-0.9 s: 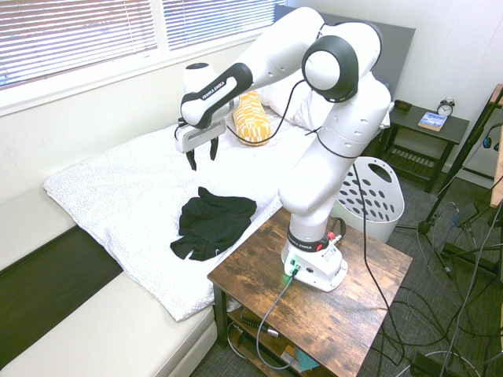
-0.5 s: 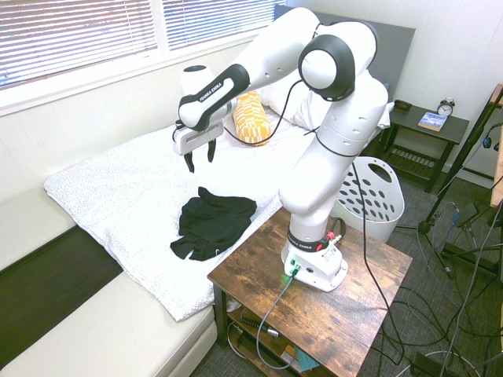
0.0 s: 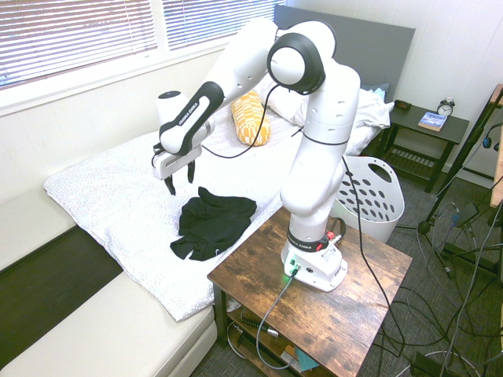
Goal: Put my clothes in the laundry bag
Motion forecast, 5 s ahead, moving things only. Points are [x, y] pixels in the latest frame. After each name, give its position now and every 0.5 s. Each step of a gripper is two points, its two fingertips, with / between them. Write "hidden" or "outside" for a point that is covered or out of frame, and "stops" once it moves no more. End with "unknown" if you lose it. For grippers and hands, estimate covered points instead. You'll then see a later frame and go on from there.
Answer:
black garment: [214, 224] [214, 224] [214, 224] [214, 224] [215, 224] [217, 224] [218, 224] [218, 224] [219, 224] [217, 223] [202, 217]
robot gripper: [174, 195]/[191, 183] [177, 220]/[192, 205] [179, 232]/[194, 215] [184, 239]/[198, 219] [193, 239]/[206, 218] [200, 239]/[212, 218] [205, 236]/[213, 222] [210, 232]/[214, 225] [211, 231]/[214, 226] [207, 226]/[210, 221] [182, 194]/[188, 191]

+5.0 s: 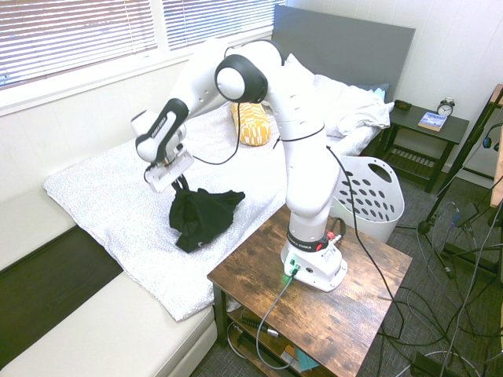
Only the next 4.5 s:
black garment: [202, 217] [231, 171] [260, 125] [317, 124] [367, 142] [362, 170] [356, 183] hidden hidden hidden
robot gripper: [182, 194]/[188, 191] [216, 133]/[222, 130] [249, 72]/[256, 69] [309, 69]/[315, 67] [366, 86]/[372, 84] [367, 122]/[373, 119] [355, 145]/[363, 142] [343, 158]/[357, 156] [318, 144]/[336, 138] [298, 129]/[316, 120]

